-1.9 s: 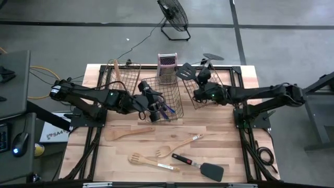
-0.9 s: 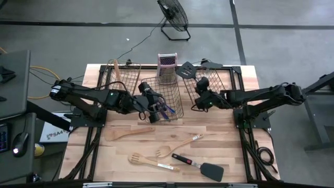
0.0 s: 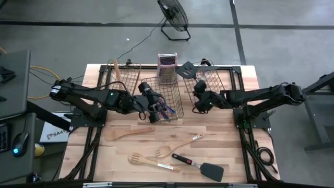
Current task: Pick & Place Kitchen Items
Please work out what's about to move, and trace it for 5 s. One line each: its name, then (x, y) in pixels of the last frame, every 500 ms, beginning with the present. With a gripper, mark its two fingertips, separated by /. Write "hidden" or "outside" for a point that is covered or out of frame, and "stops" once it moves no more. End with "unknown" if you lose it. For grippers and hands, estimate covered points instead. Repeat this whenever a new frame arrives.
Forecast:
robot's right gripper: (193, 94)/(193, 93) (194, 95)/(193, 94) (194, 95)/(193, 93) (194, 96)/(193, 90) (190, 96)/(192, 88) (186, 89)/(191, 82) (188, 80)/(195, 75) (200, 85)/(206, 83) (203, 89)/(203, 89) (199, 91)/(199, 91) (195, 90)/(195, 90)

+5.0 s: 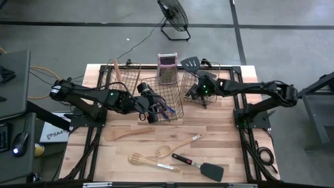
robot's left gripper: (160, 96)/(163, 103) (159, 96)/(162, 103) (157, 98)/(159, 105) (143, 105)/(145, 111) (133, 114)/(136, 119) (132, 116)/(134, 121) (131, 118)/(134, 123) (131, 119)/(133, 124) (131, 118)/(134, 122) (131, 118)/(134, 122) (131, 121)/(133, 125)
robot's right gripper: (195, 90)/(195, 90) (198, 86)/(198, 86) (200, 91)/(200, 91) (200, 97)/(200, 97) (206, 98)/(206, 98) (208, 102)/(208, 102) (209, 102)/(209, 102) (215, 100)/(215, 100) (213, 99)/(213, 99) (209, 101)/(209, 101) (208, 104)/(208, 104)

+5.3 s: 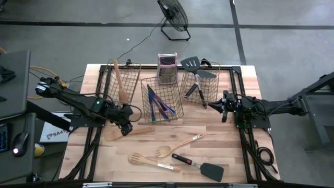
robot's left gripper: (130, 121)/(133, 126) (128, 124)/(131, 129) (127, 129)/(128, 135) (127, 130)/(129, 139) (127, 128)/(128, 138) (126, 129)/(126, 138) (125, 131)/(126, 137) (125, 133)/(126, 136) (125, 133)/(126, 135) (127, 134)/(127, 137) (128, 139)/(128, 141)

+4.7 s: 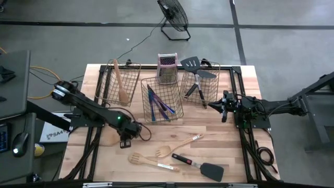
flat wooden spatula: (125, 137) (128, 138) (131, 136) (134, 121) (138, 100) (130, 79) (123, 74) (119, 75) (118, 78) (119, 80) (120, 81)
robot's left gripper: (128, 136)/(128, 138) (129, 139)/(129, 142) (134, 136)/(133, 139) (136, 122)/(136, 125) (138, 102)/(139, 104) (130, 78)/(132, 79) (122, 72)/(125, 72) (118, 73)/(120, 73) (116, 79)/(119, 79) (118, 81)/(121, 80) (119, 82)/(122, 81)

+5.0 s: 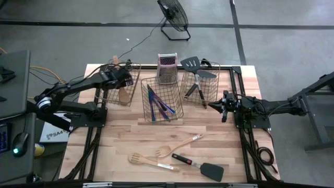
robot's left gripper: (119, 82)/(122, 81) (119, 83)/(122, 82) (118, 82)/(124, 81) (121, 76)/(127, 77) (129, 90)/(132, 94) (132, 105)/(133, 111) (132, 121)/(131, 128) (141, 138)/(139, 146) (150, 150)/(148, 158) (152, 154)/(149, 162) (153, 156)/(151, 164)

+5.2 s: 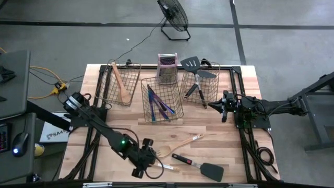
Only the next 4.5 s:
robot's left gripper: (154, 159)/(151, 167) (152, 159)/(149, 167) (153, 158)/(149, 170) (154, 160)/(150, 171) (150, 158)/(147, 169) (150, 157)/(146, 168) (149, 157)/(146, 167) (149, 156)/(147, 163) (147, 157)/(145, 162) (146, 158)/(145, 161)

